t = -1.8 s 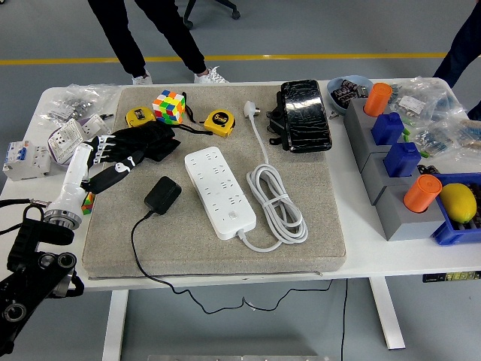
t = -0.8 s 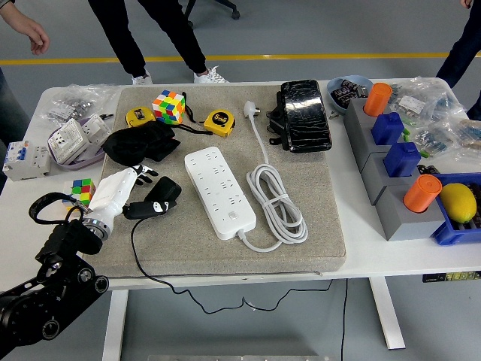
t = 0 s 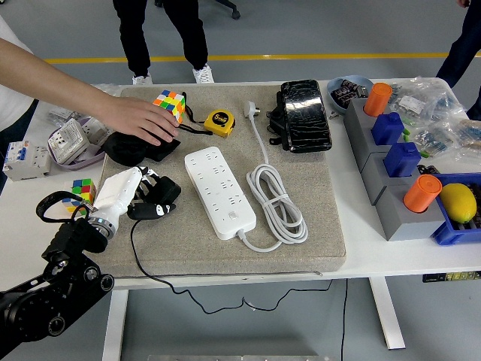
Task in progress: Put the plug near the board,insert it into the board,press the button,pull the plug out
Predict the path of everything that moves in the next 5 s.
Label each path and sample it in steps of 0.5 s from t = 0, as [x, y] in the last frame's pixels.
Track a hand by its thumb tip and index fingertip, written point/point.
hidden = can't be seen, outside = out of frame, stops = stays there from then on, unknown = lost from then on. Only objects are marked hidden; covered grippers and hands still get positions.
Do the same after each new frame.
black power adapter plug: [162, 196] [172, 191] [186, 185] [198, 184] [198, 187] [195, 188] [193, 189] [192, 189] stops
left robot hand: [175, 206]/[161, 181] [184, 202]/[170, 175] [197, 198]/[184, 168] [208, 198]/[199, 167] [207, 201]/[200, 170] [203, 203]/[196, 172] [201, 204]/[194, 173] [200, 204]/[193, 174] [198, 208]/[192, 175] [197, 208]/[192, 175] [197, 202]/[194, 170]
human hand: [167, 113]/[179, 125] [175, 122]/[192, 141] [179, 126]/[198, 148] stops

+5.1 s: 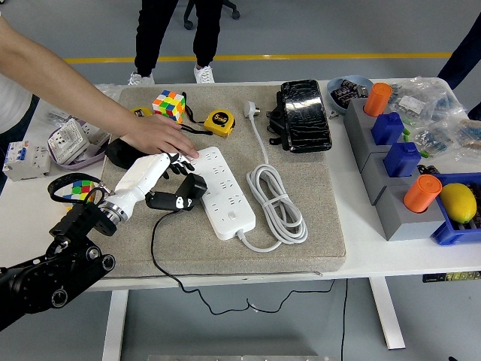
left robot hand: [198, 201]/[194, 168] [198, 195]/[193, 161] [194, 184]/[189, 144] [183, 180]/[176, 154] [180, 201]/[179, 170] [183, 209]/[185, 177] [183, 201]/[184, 168] [180, 191]/[180, 164] [181, 197]/[181, 169] [185, 201]/[185, 176] [191, 201]/[195, 180]

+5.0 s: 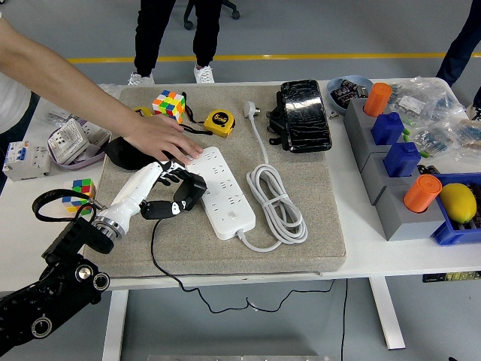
left robot hand: [191, 201]/[195, 180] [196, 201]/[199, 179] [201, 198]/[206, 178] [207, 196]/[209, 171] [209, 195]/[213, 170] [213, 195]/[218, 169] [213, 193]/[217, 168] [216, 181]/[217, 156] [227, 187]/[228, 158] [230, 209]/[235, 172] [232, 225]/[240, 187]
human hand: [183, 129]/[202, 151] [183, 131]/[206, 154] [183, 132]/[207, 154] [186, 133]/[209, 153] [206, 133]/[228, 159] [207, 133]/[228, 159] [207, 133]/[228, 159] [207, 133]/[228, 159] [206, 134]/[228, 159] [189, 125]/[209, 151] [179, 120]/[201, 148]

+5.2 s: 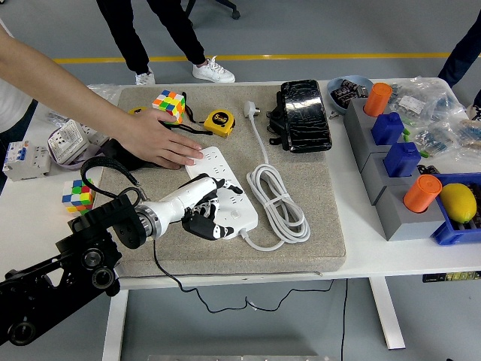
left robot hand: [233, 229]/[242, 193] [228, 242]/[237, 207] [228, 248]/[238, 214] [227, 248]/[238, 215] [227, 249]/[238, 216] [229, 245]/[238, 211] [239, 216]/[246, 184] [247, 190]/[247, 162] [242, 183]/[236, 154] [234, 179]/[226, 148] [237, 177]/[228, 142]
human hand: [176, 119]/[201, 148] [177, 121]/[204, 148] [177, 121]/[204, 148] [177, 122]/[204, 148] [177, 122]/[204, 148] [177, 122]/[204, 148] [178, 126]/[204, 149] [176, 129]/[204, 148] stops

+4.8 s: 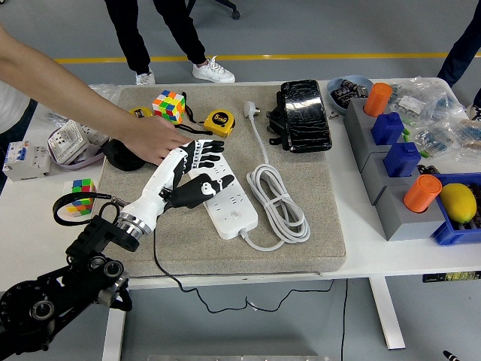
left robot hand: [233, 178]/[223, 144] [243, 176]/[235, 141] [248, 198]/[249, 157] [237, 224]/[246, 188] [231, 240]/[241, 206] [229, 247]/[240, 214] [227, 249]/[239, 216] [231, 241]/[241, 209] [240, 216]/[241, 189] [243, 199]/[235, 170] [231, 201]/[221, 161]

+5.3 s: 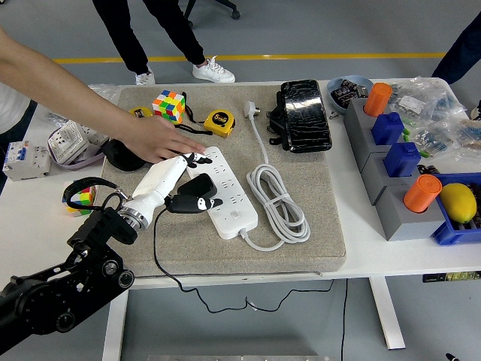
black power adapter plug: [197, 189] [197, 189] [197, 189] [197, 189] [197, 188] [199, 183] [185, 178] [164, 179] [157, 184] [156, 188] [156, 189]
left robot hand: [222, 202]/[211, 161] [214, 204]/[203, 167] [210, 202]/[200, 171] [207, 202]/[199, 176] [207, 201]/[198, 175] [209, 196]/[201, 170] [196, 190]/[187, 164] [175, 190]/[164, 165] [169, 194]/[156, 169] [167, 198]/[156, 174] [167, 199]/[156, 175]

